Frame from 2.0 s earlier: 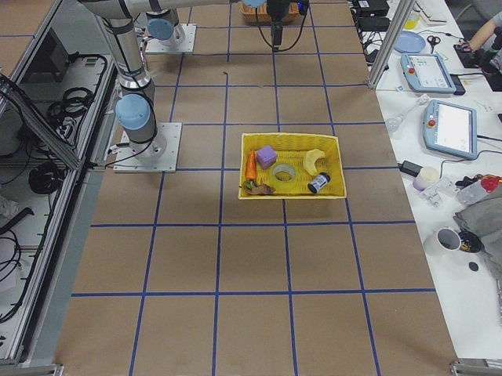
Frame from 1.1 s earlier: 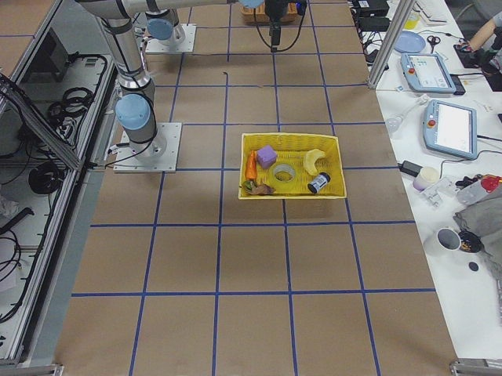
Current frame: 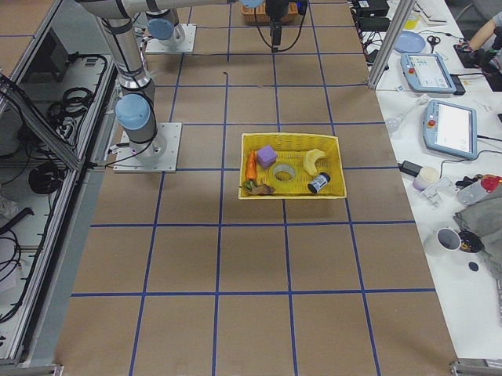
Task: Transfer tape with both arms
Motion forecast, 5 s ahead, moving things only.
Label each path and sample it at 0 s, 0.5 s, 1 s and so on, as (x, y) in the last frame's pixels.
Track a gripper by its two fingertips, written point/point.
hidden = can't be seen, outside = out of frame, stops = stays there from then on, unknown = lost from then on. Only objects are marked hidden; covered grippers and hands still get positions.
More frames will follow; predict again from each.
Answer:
yellow tape roll: (284, 174) (284, 174) (284, 174) (284, 174) (284, 174) (284, 174) (284, 174) (297, 159) (310, 144) (317, 127) (316, 105)
robot's right gripper: (273, 37)/(274, 52) (273, 37)/(274, 52) (275, 41)/(277, 56) (283, 65)/(289, 81) (292, 121)/(305, 138) (291, 165)/(305, 181) (284, 178)/(293, 190) (292, 180)/(295, 184) (319, 153)/(322, 157) (336, 119)/(339, 122) (330, 96)/(331, 100)

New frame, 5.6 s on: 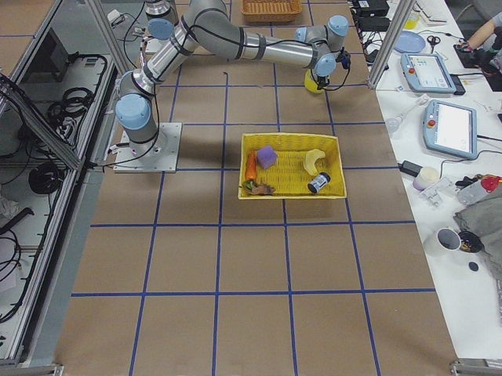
yellow tape roll: (315, 81) (315, 83) (315, 83) (315, 83) (315, 83) (315, 83) (315, 83) (313, 84) (313, 58) (314, 33) hidden
robot's left gripper: outside outside outside/(276, 1) (300, 9)/(304, 17) (314, 33)/(318, 41) (313, 58)/(318, 66) (310, 71)/(314, 78) (312, 75)/(313, 78) (315, 59)/(316, 61) (308, 15)/(309, 17) outside
robot's right gripper: (318, 85)/(319, 88) (317, 78)/(320, 88) (315, 55)/(320, 69) (296, 54)/(299, 69) (278, 52)/(280, 68) (281, 48)/(283, 63) stops

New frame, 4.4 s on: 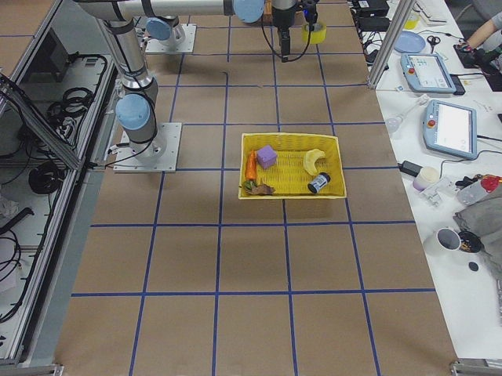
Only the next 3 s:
yellow tape roll: (314, 33) hidden hidden (273, 7) stops
robot's left gripper: (310, 22)/(311, 24) outside outside outside outside outside outside

